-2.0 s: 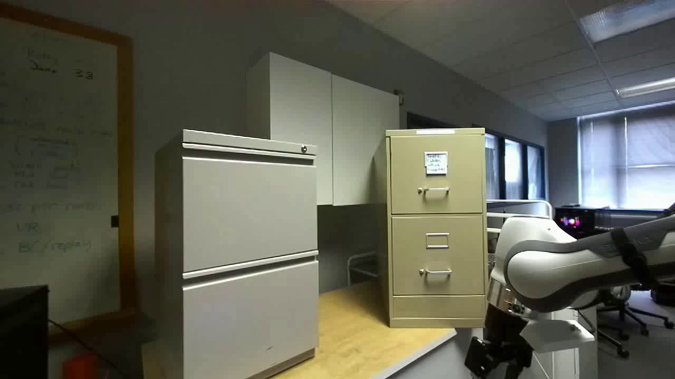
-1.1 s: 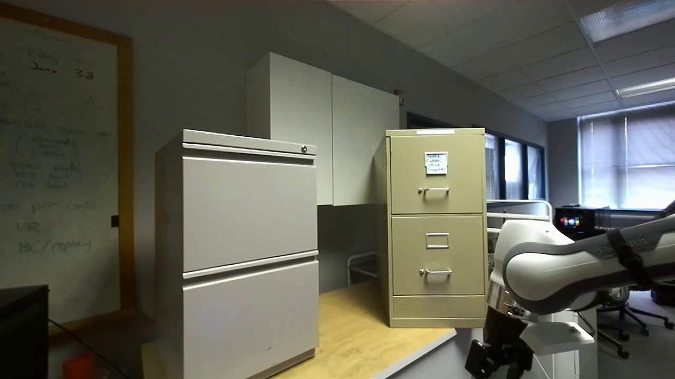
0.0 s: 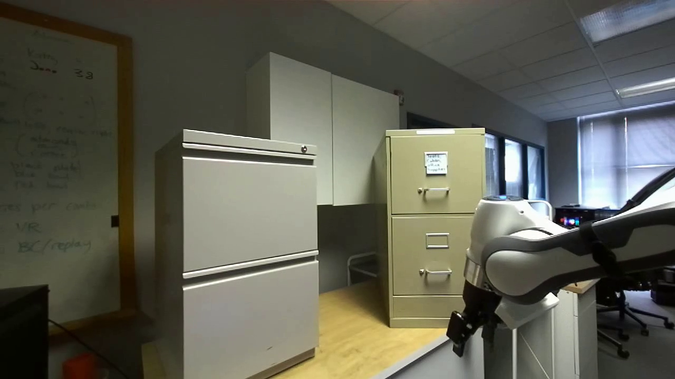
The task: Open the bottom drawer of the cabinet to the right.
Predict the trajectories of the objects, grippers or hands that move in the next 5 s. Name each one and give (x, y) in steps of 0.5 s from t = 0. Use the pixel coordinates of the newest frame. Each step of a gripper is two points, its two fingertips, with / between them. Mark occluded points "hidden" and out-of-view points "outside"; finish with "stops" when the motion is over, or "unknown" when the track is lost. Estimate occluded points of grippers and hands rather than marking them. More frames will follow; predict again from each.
gripper: (486, 340)/(459, 353) (463, 298)/(443, 318) (439, 277)/(425, 298) (438, 261)/(430, 284) (440, 255)/(434, 277) (438, 264)/(433, 285) (439, 272)/(433, 293) (444, 266)/(438, 286) (443, 271)/(437, 291) (442, 275)/(438, 291) (442, 275)/(440, 280)

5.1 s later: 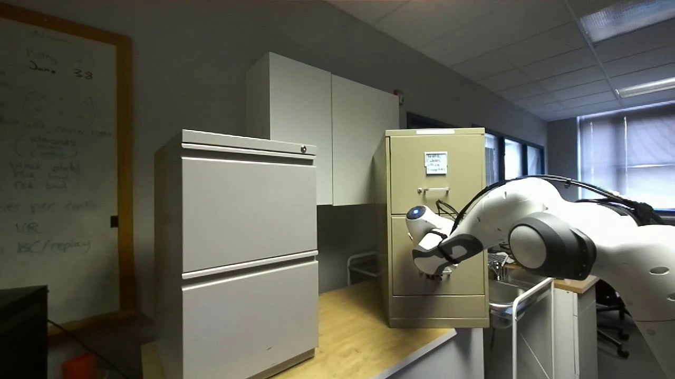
beige metal filing drawer: (438, 256) (438, 256) (440, 258) (445, 262) (450, 266) (454, 270) (457, 272) stops
gripper: (442, 275)/(441, 280) (441, 276)/(440, 280) (444, 279)/(443, 282) (449, 284)/(449, 288) (456, 292)/(456, 296) (461, 297)/(461, 302) (465, 302)/(464, 308) (468, 307)/(468, 329) (469, 307)/(468, 332) (468, 306)/(465, 331) (459, 304)/(450, 327)

